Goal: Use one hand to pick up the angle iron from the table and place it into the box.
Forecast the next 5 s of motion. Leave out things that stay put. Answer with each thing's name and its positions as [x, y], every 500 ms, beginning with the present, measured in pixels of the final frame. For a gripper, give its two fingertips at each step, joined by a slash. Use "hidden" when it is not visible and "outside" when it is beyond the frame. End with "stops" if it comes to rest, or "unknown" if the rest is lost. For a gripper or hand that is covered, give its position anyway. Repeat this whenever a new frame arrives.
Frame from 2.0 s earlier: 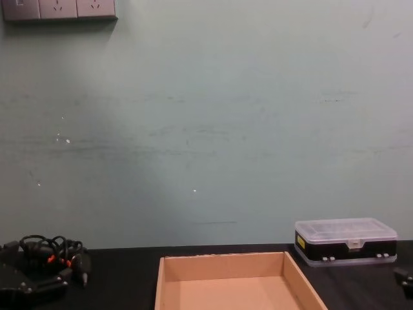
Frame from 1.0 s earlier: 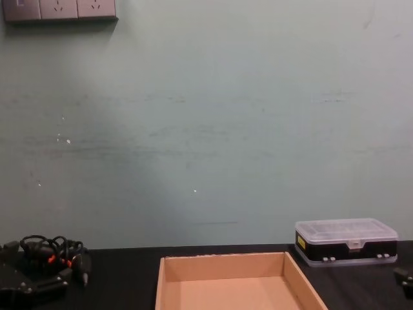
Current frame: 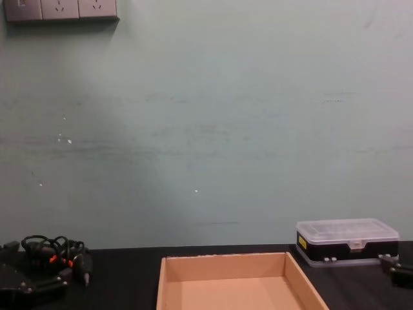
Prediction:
silver angle bracket: hidden hidden hidden hidden hidden hidden hidden hidden hidden [311, 249] [300, 258]
robot's right gripper: [387, 265]/outside [388, 298]/outside outside outside outside outside outside outside outside [311, 245]/[315, 241] [293, 233]/[296, 230]

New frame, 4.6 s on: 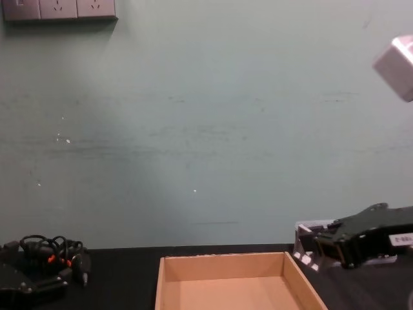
silver angle bracket: [311, 249] [297, 261] [283, 272] [270, 284] [267, 297] [267, 302] stops
robot's right gripper: [305, 241]/[309, 238] [287, 232]/[290, 229] [263, 267]/[266, 265] [260, 278]/[263, 275] [257, 279]/[265, 273] [247, 285]/[272, 267] [243, 288]/[277, 264] [234, 276]/[269, 253] [242, 303]/[279, 276] outside outside

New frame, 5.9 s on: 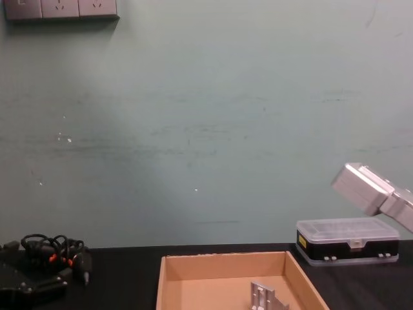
silver angle bracket: hidden hidden hidden hidden hidden hidden [239, 287] [229, 295] [230, 302] [234, 306] [234, 306]
robot's right gripper: outside outside outside outside outside [255, 271]/[259, 269] [242, 275]/[245, 272] [231, 282]/[234, 280] [229, 292]/[233, 289] [227, 293]/[234, 288] [218, 300]/[241, 283]

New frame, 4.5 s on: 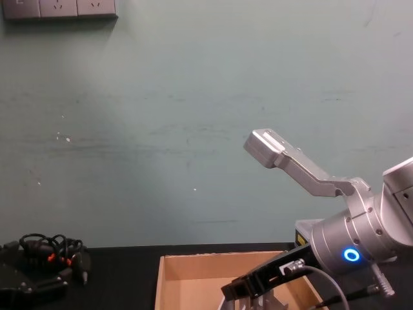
robot's right gripper: [227, 293]/[234, 288] [218, 300]/[241, 283] [212, 300]/[246, 276] [214, 284]/[248, 259] outside/[291, 286] outside outside outside outside outside outside

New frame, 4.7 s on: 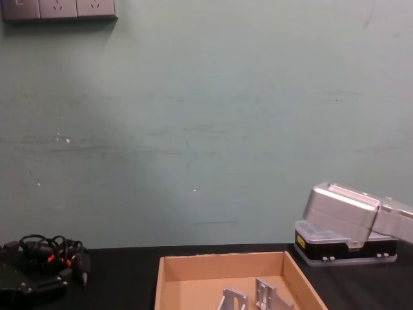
silver angle bracket: hidden hidden hidden hidden hidden [252, 255] [231, 244] [221, 255] [224, 267] [225, 278] [225, 282]
robot's right gripper: outside outside outside outside [270, 301]/[287, 282] [253, 256]/[272, 241] [228, 247]/[246, 233] [217, 262]/[235, 250] [222, 272]/[240, 260] [217, 274]/[244, 256] [213, 272]/[247, 249]

